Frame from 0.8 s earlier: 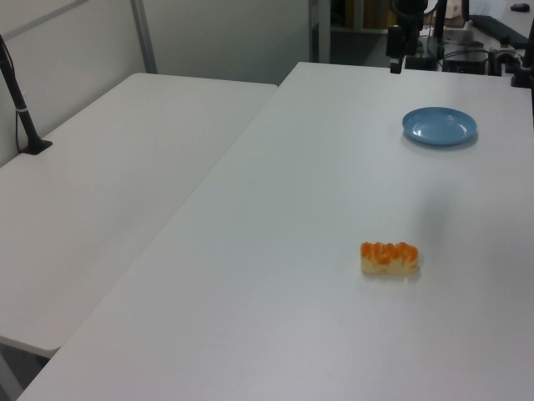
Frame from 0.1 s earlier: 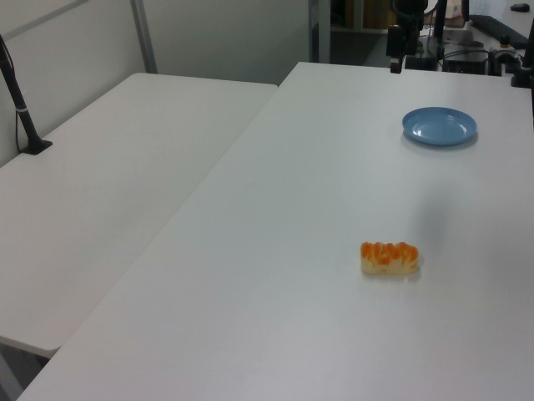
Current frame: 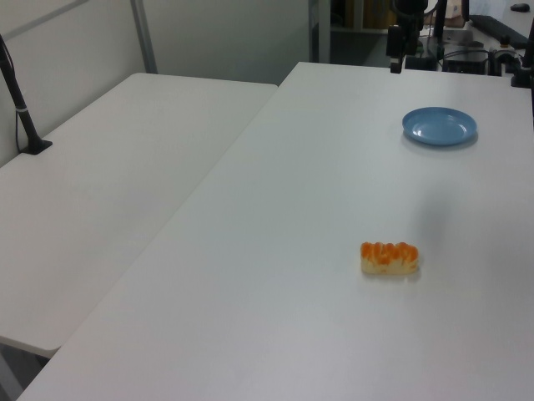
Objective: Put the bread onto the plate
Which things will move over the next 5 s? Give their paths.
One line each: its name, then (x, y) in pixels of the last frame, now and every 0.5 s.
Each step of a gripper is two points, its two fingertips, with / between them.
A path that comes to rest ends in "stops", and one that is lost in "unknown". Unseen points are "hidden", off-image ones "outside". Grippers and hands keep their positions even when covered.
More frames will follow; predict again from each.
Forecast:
orange-topped bread: (389, 258) (389, 258) (389, 258) (389, 258) (389, 258) (389, 258) (388, 260) (380, 215) (383, 158) (421, 121) (431, 120)
gripper: (410, 56)/(396, 73) (410, 56)/(396, 73) (407, 64)/(394, 82) (393, 122)/(385, 144) (396, 204)/(396, 234) (400, 243)/(400, 277) (386, 256)/(385, 280) (370, 230)/(367, 242) (381, 159)/(379, 168) (422, 120)/(420, 127) (430, 121)/(428, 129)

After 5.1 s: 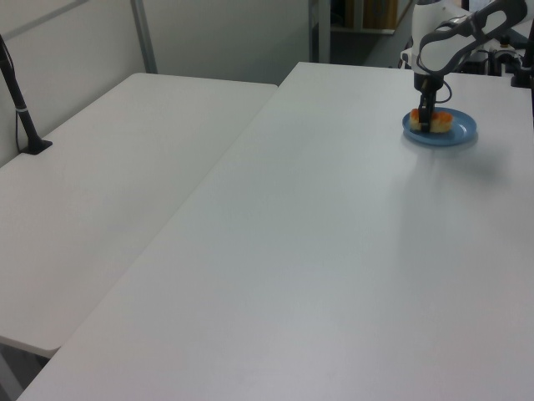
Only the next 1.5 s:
gripper: (429, 121)/(427, 130) (425, 104)/(419, 121) (394, 76)/(384, 94) (397, 62)/(384, 82)

